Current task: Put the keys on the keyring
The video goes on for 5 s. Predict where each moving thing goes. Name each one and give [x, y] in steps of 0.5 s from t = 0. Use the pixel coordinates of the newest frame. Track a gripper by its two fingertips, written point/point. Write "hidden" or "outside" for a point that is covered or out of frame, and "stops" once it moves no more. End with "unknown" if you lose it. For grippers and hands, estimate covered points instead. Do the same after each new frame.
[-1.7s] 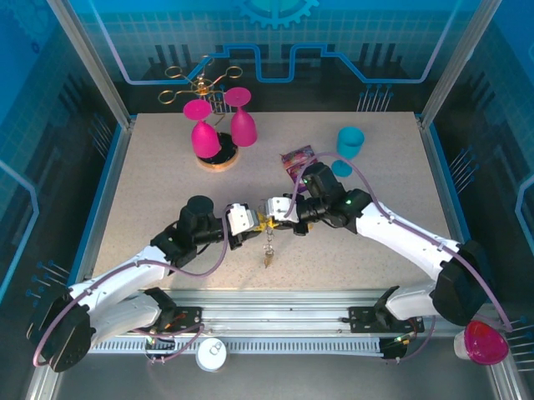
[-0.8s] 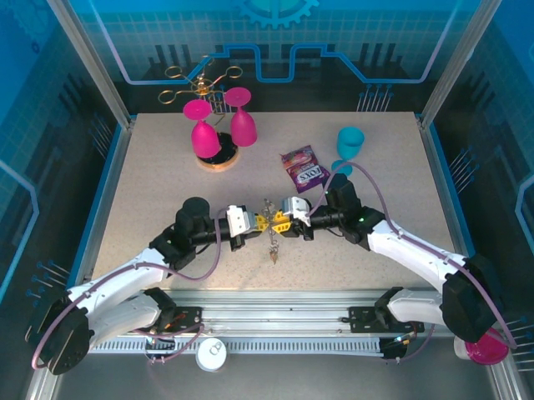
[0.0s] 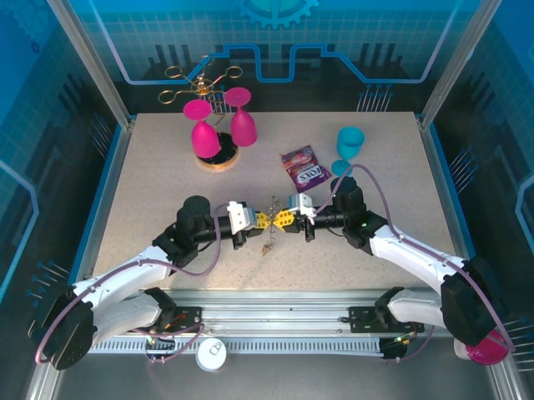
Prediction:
metal keyring with red-tagged keys: [273, 224] [272, 225] [270, 230] [267, 236] [267, 239] [268, 242] [268, 242] [267, 242] [264, 236] stops
robot's left gripper: [271, 222]/[271, 222] [258, 205]/[267, 227] [264, 235]/[265, 237] [268, 228]/[271, 236] [264, 229]/[267, 238] [268, 235]/[268, 236] [268, 232]/[268, 233] [268, 232]/[268, 232] [267, 227]/[268, 236] [250, 227]/[253, 234] [259, 237]/[260, 239]
robot's right gripper: [274, 222]/[274, 222] [276, 222]/[276, 221] [274, 225]/[274, 224] [275, 233]/[275, 232] [275, 234]/[275, 233] [272, 236]/[272, 235] [274, 238]/[274, 232] [271, 237]/[271, 232] [269, 233]/[269, 232] stops

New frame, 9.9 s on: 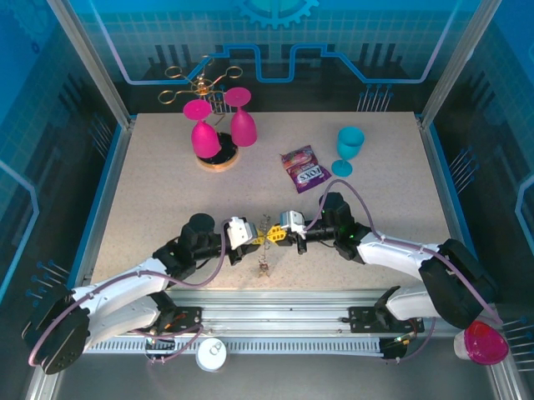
metal keyring with red-tagged keys: [264, 242] [264, 243] [264, 245] [266, 241] [267, 238] [271, 234] [276, 229] [303, 211] [328, 207] [336, 207] [335, 206]
robot's left gripper: [264, 236]/[264, 238] [261, 235]/[261, 235] [262, 234]/[262, 234] [263, 233]/[263, 233] [256, 226]/[258, 237] [251, 224]/[255, 236] [251, 214]/[257, 225] [242, 208]/[254, 210] [289, 222]/[298, 222] [296, 224]/[304, 224] [296, 223]/[301, 224]
robot's right gripper: [268, 237]/[268, 236] [272, 236]/[272, 228] [271, 238]/[271, 230] [267, 234]/[267, 232] [270, 232]/[270, 232] [272, 231]/[272, 231] [279, 223]/[279, 222] [312, 194]/[312, 194] [344, 193]/[345, 192] [351, 191]/[352, 191] [351, 192]/[352, 191]

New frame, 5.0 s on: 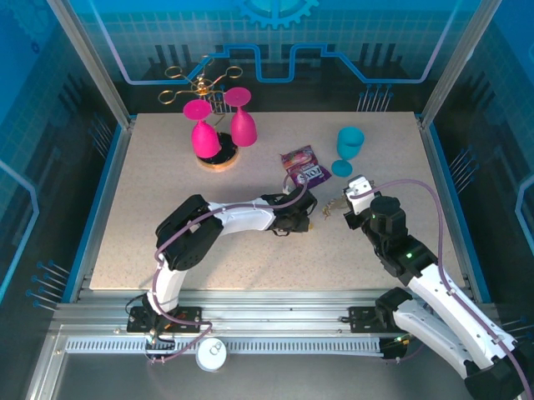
metal keyring with red-tagged keys: [335, 206] [334, 206] [333, 207] [333, 208] [332, 208] [332, 208] [320, 212] [296, 219] [286, 221] [276, 223] [273, 226]
yellow-tagged key: [307, 225] hidden hidden hidden hidden hidden hidden [266, 209] hidden hidden hidden
robot's left gripper: [296, 224]/[301, 224] [294, 224]/[301, 224] [296, 225]/[302, 226] [295, 226]/[300, 226] [295, 227]/[299, 227] [297, 225]/[297, 225] [279, 207]/[279, 207] [257, 203]/[257, 203] [260, 207]/[260, 207] [258, 219]/[258, 219] [263, 223]/[263, 223]
robot's right gripper: [351, 192]/[352, 191] [350, 192]/[351, 192] [350, 192]/[350, 192] [350, 192]/[350, 192] [349, 193]/[350, 192] [349, 193]/[350, 192] [336, 199]/[337, 198] [297, 215]/[297, 215] [283, 220]/[283, 219] [278, 217]/[278, 216] [273, 224]/[273, 223]

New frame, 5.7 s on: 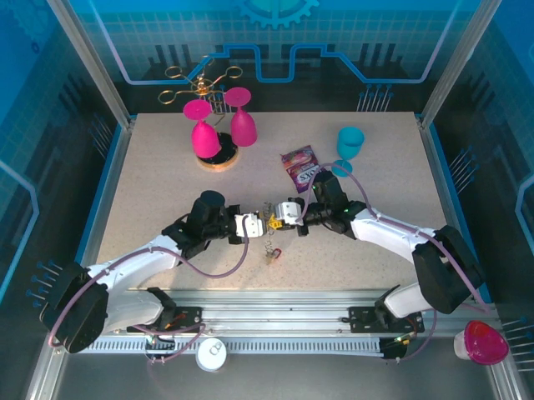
metal keyring with red-tagged keys: [270, 230] [268, 227] [268, 224] [267, 219] [266, 219] [268, 218] [270, 217] [270, 218] [269, 220] stops
robot's left gripper: [263, 221]/[264, 221] [263, 219]/[263, 219] [262, 215]/[262, 215] [262, 210]/[262, 210] [262, 211]/[262, 211] [262, 211]/[262, 212] [248, 206]/[252, 216] [254, 202]/[257, 210] [258, 211]/[259, 216] [260, 213]/[260, 214] [261, 214]/[262, 217]
robot's right gripper: [271, 224]/[271, 223] [270, 221]/[270, 221] [269, 217]/[269, 216] [269, 211]/[269, 210] [268, 211]/[268, 211] [269, 211]/[269, 210] [271, 206]/[271, 206] [271, 214]/[271, 214] stops

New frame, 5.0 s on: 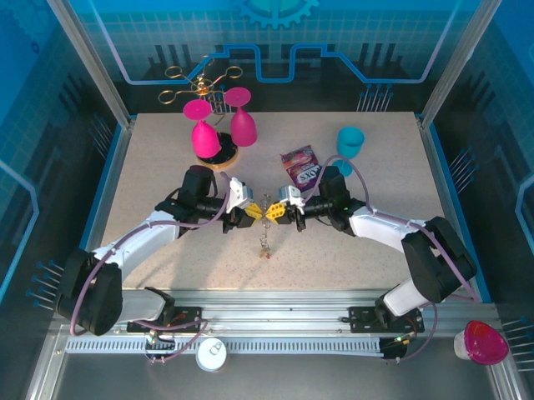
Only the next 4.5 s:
metal keyring with red-tagged keys: [265, 223] [264, 223] [265, 223] [253, 209] [245, 209] [238, 212] [231, 215] stops
yellow-tagged key: [266, 220] [264, 220] [265, 220] [251, 210] [247, 210] [244, 213] [242, 215] [243, 217] stops
robot's left gripper: [261, 214]/[262, 217] [262, 214]/[262, 217] [262, 214]/[262, 214] [253, 206]/[253, 206] [237, 208]/[237, 208] [236, 213]/[236, 213] stops
robot's right gripper: [267, 216]/[267, 215] [265, 216]/[265, 215] [264, 215]/[264, 214] [274, 197]/[278, 186] [265, 218]/[269, 210] [244, 235]/[249, 225] [240, 227]/[245, 216] [239, 220]/[242, 215] [245, 218]/[246, 217] [248, 225]/[251, 217]

